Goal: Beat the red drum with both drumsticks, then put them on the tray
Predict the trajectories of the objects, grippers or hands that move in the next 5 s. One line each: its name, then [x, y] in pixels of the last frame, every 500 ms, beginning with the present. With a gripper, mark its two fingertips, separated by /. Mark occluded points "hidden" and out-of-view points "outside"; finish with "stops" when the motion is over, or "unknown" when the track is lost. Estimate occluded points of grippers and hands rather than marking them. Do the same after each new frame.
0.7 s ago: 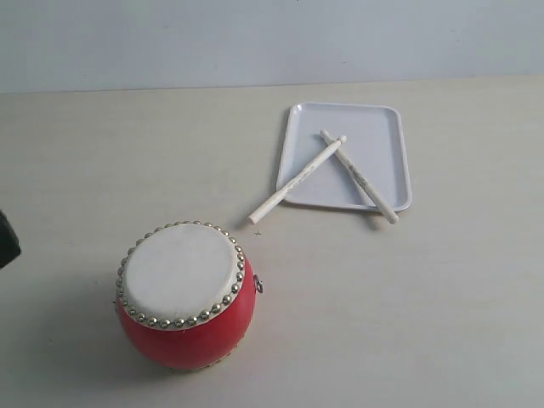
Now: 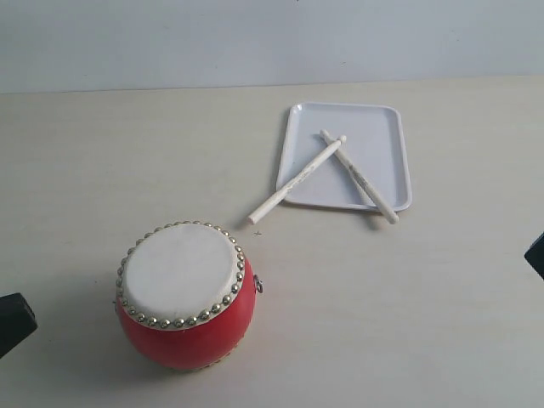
robot's left gripper: [31, 310]/[31, 311] [31, 310]/[31, 311] [4, 300]/[4, 300] outside outside outside outside stops
robot's right gripper: [535, 238]/[535, 238] [534, 238]/[535, 238] [534, 238]/[535, 238] [534, 239]/[534, 238] [534, 239]/[534, 239] [534, 239]/[534, 239] [534, 239]/[534, 239] [534, 239]/[534, 239] [534, 239]/[534, 239] outside outside

